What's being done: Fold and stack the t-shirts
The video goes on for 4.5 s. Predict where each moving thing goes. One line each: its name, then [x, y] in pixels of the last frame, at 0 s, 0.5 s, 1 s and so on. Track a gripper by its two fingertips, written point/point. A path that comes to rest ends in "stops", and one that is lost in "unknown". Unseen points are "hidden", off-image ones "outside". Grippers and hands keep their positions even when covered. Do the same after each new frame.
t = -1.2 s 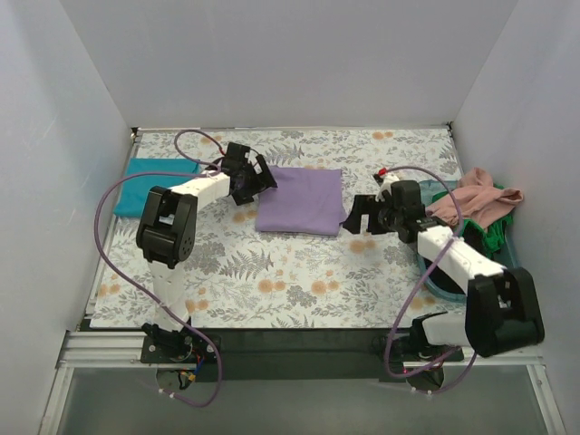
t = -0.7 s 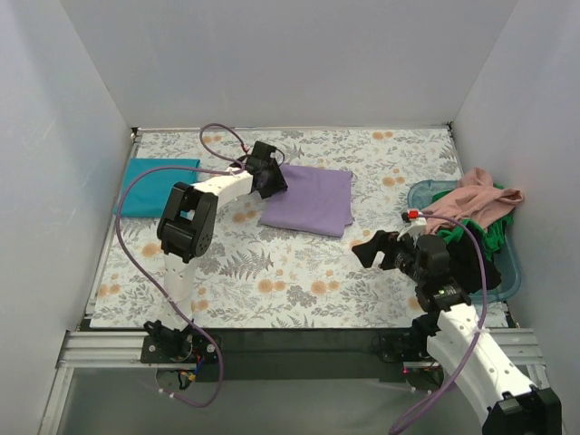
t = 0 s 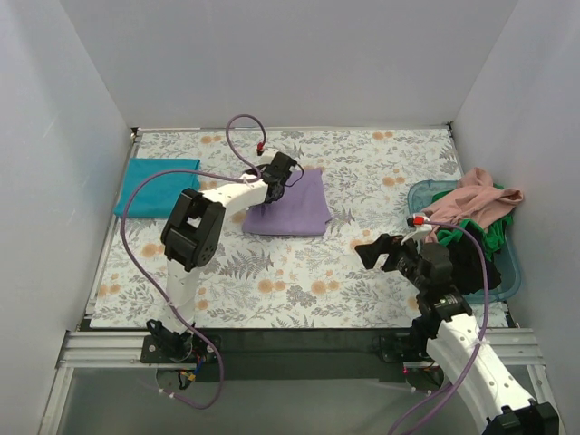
purple folded t-shirt: [289, 205] [232, 182] [188, 162] [171, 160] [165, 178] [156, 181] [150, 183] stops
robot's left gripper: [254, 196]/[256, 196] [199, 166]/[202, 166] [172, 134]/[175, 135] [156, 131]/[159, 131] [150, 158]/[152, 158] [138, 161]/[142, 161] [116, 156]/[142, 152] [134, 153]/[163, 141] [246, 194]/[277, 181] [221, 265]/[251, 249]
robot's right gripper: [357, 245]/[380, 242] [362, 242]/[387, 240] [364, 242]/[389, 241] [364, 243]/[389, 242] [365, 243]/[391, 243] [367, 245]/[393, 245] [367, 244]/[394, 246] [368, 244]/[395, 246] [371, 248]/[397, 252] [368, 259]/[394, 266]

